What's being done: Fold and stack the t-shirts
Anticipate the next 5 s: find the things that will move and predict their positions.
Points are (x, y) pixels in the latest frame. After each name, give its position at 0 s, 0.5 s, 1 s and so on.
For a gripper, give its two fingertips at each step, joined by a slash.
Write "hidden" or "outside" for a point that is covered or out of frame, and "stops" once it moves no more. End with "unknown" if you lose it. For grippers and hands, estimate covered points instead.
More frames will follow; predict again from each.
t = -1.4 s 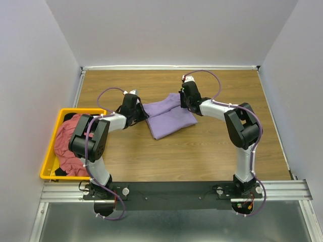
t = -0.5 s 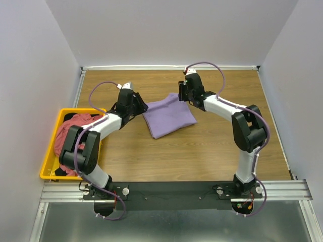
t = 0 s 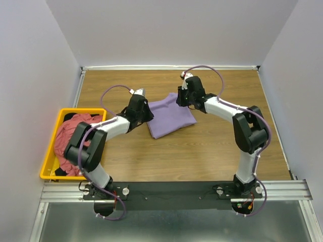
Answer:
purple t-shirt: (169, 115) (168, 113) (166, 111) (166, 111) (166, 110) (168, 107) stops
robot's left gripper: (152, 115)/(153, 115) (147, 106)/(147, 106) (145, 103)/(146, 102) (146, 102)/(146, 102) (146, 102)/(146, 102) (146, 101)/(148, 100) (143, 94)/(146, 92) (161, 119)/(162, 119) (154, 121)/(155, 121) (151, 119)/(153, 118) (150, 126)/(150, 126)
robot's right gripper: (176, 102)/(179, 101) (172, 97)/(174, 97) (173, 89)/(175, 89) (170, 89)/(173, 89) (169, 94)/(170, 95) (176, 89)/(178, 91) (181, 87)/(183, 88) (172, 112)/(174, 114) (175, 115)/(177, 117) (178, 110)/(180, 112) (184, 115)/(185, 117)

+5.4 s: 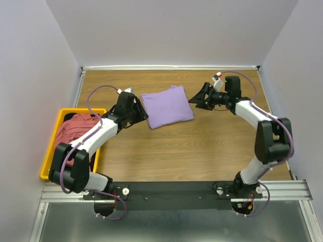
purple t-shirt: (167, 106) (167, 106) (167, 106) (169, 105) (142, 100) (116, 91) (102, 89) (96, 89) stops
robot's left gripper: (141, 119)/(148, 116) (144, 127)/(151, 123) (149, 123)/(156, 120) (155, 119)/(155, 119) (121, 102)/(121, 102) (90, 89)/(90, 89) (78, 95)/(78, 95) (74, 98)/(77, 97) (69, 87)/(75, 85) (109, 76)/(116, 73) (71, 113)/(85, 105)
robot's right gripper: (189, 101)/(196, 106) (206, 119)/(219, 123) (202, 128)/(216, 130) (198, 132)/(213, 131) (200, 126)/(216, 126) (199, 111)/(215, 112) (195, 103)/(212, 105) (196, 104)/(213, 106) (203, 102)/(221, 104) (233, 102)/(254, 105) (256, 115)/(278, 118)

